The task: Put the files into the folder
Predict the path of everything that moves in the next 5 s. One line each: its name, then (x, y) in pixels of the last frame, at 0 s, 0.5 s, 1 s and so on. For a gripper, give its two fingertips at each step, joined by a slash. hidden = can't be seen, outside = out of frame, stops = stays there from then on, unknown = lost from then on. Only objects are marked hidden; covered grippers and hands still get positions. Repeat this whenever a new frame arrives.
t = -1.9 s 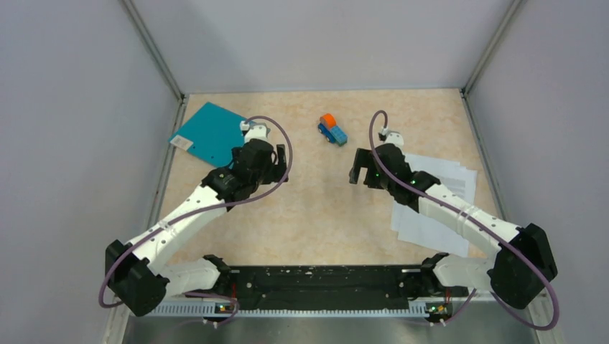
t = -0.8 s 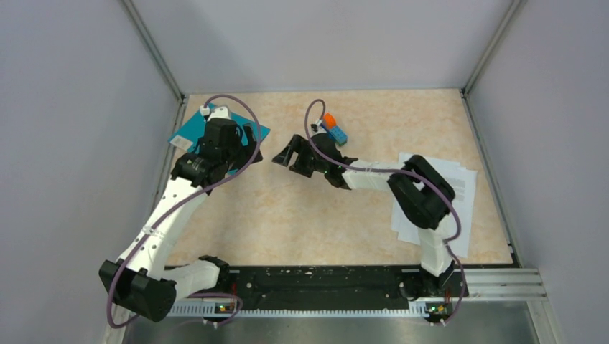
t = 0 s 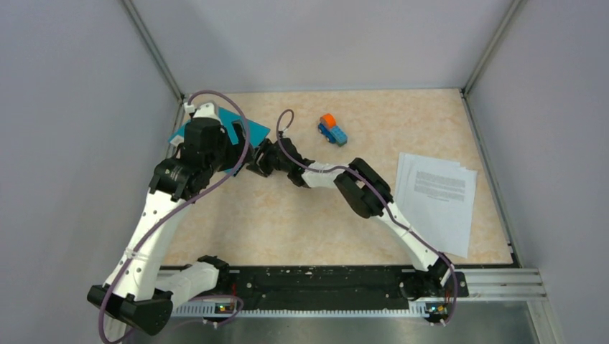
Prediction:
teal folder with black interior: (220, 137) (220, 137) (220, 135) (243, 140) (265, 150) (275, 160) (277, 163) (285, 178) (301, 184) (304, 187) (301, 191)
robot's left gripper: (222, 157)/(251, 148) (222, 157)/(252, 148) (219, 156)/(247, 143) (212, 149)/(234, 127) (218, 131)/(237, 108) (218, 144)/(233, 126) (220, 148)/(220, 148) (237, 150)/(237, 150) (256, 157)/(256, 157) (240, 160)/(249, 155) (231, 157)/(246, 151)
robot's right gripper: (239, 161)/(245, 168) (235, 157)/(240, 165) (234, 158)/(236, 160) (258, 169)/(259, 169) (271, 180)/(272, 180) (275, 192)/(276, 192) (271, 205)/(283, 193) (285, 207)/(308, 188) (328, 163)/(350, 161) (329, 166)/(351, 165) (331, 174)/(354, 172)

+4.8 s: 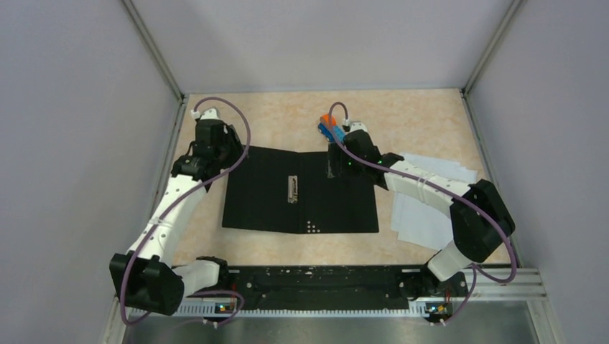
robot's left gripper: (232, 157)/(245, 151) (265, 166)/(279, 163) (293, 175)/(300, 175) (294, 181)/(300, 181) (295, 183)/(299, 183) (295, 186)/(300, 186) (297, 187)/(297, 187) (291, 164)/(291, 164) (291, 185)/(298, 185) stops
robot's right gripper: (328, 169)/(349, 168) (348, 179)/(371, 181) (354, 173)/(377, 176) (354, 173)/(378, 175) (355, 174)/(378, 177) (355, 173)/(378, 176) (356, 175)/(380, 178) (361, 168)/(385, 173) (361, 178)/(384, 183) stops

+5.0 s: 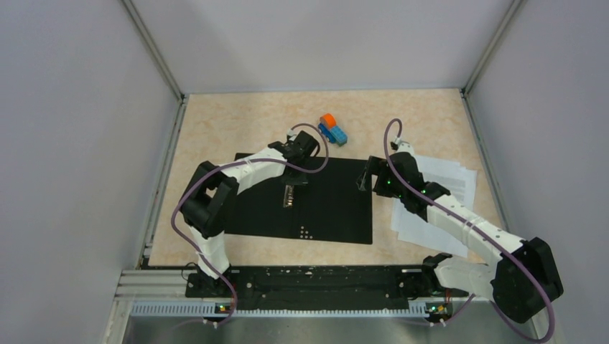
teal folder with black interior: (298, 198) (298, 198) (297, 193) (295, 185) (297, 177) (302, 161) (308, 134) (303, 119) (301, 140) (299, 161) (300, 164)
robot's left gripper: (292, 184)/(299, 184) (290, 186)/(297, 186) (293, 188)/(293, 188) (290, 178)/(291, 178) (288, 164)/(288, 164) (288, 160)/(289, 160) (282, 110)/(299, 113) (272, 49)/(293, 78) (271, 38)/(293, 71) (276, 48)/(288, 74) (282, 71)/(282, 87)
robot's right gripper: (359, 180)/(382, 185) (359, 181)/(382, 186) (359, 181)/(382, 186) (362, 177)/(386, 183) (360, 180)/(379, 186) (360, 169)/(362, 170) (355, 130)/(355, 129) (344, 103)/(344, 103) (347, 120)/(348, 119) (338, 134)/(338, 134) (335, 132)/(335, 131)

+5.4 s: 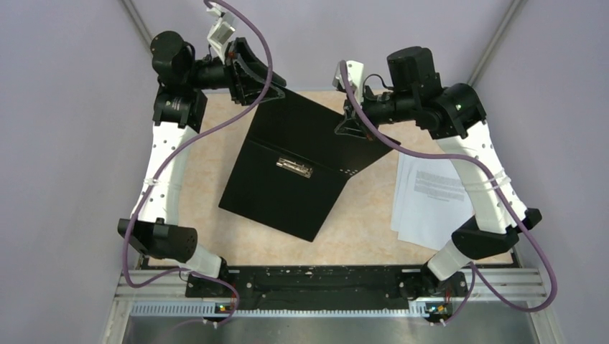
teal folder with black interior: (302, 164) (301, 170) (302, 183) (304, 191) (306, 194) (306, 195) (307, 195) (311, 198) (314, 204) stops
robot's left gripper: (285, 81)/(284, 91) (287, 92)/(287, 92) (253, 118)/(253, 118) (236, 156)/(236, 156) (212, 177)/(231, 156) (267, 153)/(279, 149) (307, 191)/(307, 191) (313, 200)/(313, 200) (317, 208)/(317, 208) (271, 198)/(282, 193) (252, 217)/(262, 211)
robot's right gripper: (335, 130)/(335, 130) (327, 126)/(341, 100) (344, 109)/(375, 94) (341, 149)/(369, 145) (345, 178)/(371, 178) (364, 194)/(386, 201) (370, 197)/(386, 204) (369, 185)/(385, 192) (363, 173)/(381, 178) (340, 189)/(353, 188) (318, 208)/(323, 207)

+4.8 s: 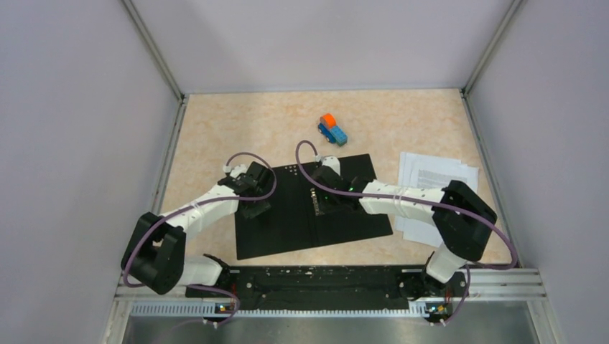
robot's left gripper: (253, 215)/(263, 209) (250, 219)/(259, 213) (250, 219)/(258, 213) (250, 219)/(257, 213) (249, 219)/(256, 213) (249, 219)/(256, 213) (251, 216)/(259, 211) (272, 195)/(282, 192) (275, 199)/(284, 197) (272, 198)/(280, 196) (275, 198)/(286, 195)
robot's right gripper: (320, 205)/(327, 203) (317, 210)/(320, 209) (317, 211)/(318, 211) (317, 211)/(318, 211) (319, 211)/(319, 211) (320, 208)/(320, 208) (321, 189)/(332, 187) (352, 187)/(363, 187) (323, 211)/(326, 210) (312, 193)/(315, 193) (304, 180)/(311, 180)

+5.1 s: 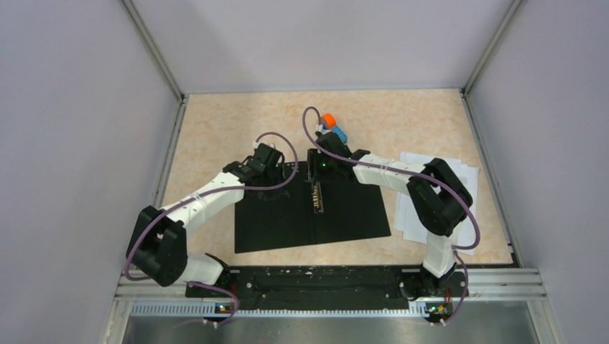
teal folder with black interior: (310, 202) (310, 202) (302, 202) (291, 201) stops
stack of white printed papers: (437, 202) (437, 202) (437, 202) (437, 202) (437, 202) (437, 202) (437, 202) (437, 202) (426, 198) (414, 194) (405, 190)
robot's left gripper: (276, 197)/(288, 195) (280, 188)/(292, 185) (277, 186)/(290, 183) (275, 185)/(287, 182) (276, 176)/(293, 171) (341, 155)/(363, 153) (382, 176)/(403, 180) (386, 181)/(408, 187) (386, 180)/(408, 185) (383, 177)/(405, 180) (367, 165)/(389, 167)
robot's right gripper: (305, 178)/(315, 178) (315, 189)/(327, 188) (315, 194)/(319, 194) (300, 192)/(302, 192) (294, 185)/(316, 187) (394, 154)/(417, 169) (461, 180)/(477, 206) (467, 202)/(479, 229) (459, 187)/(473, 211) (436, 179)/(451, 200) (422, 182)/(440, 201)

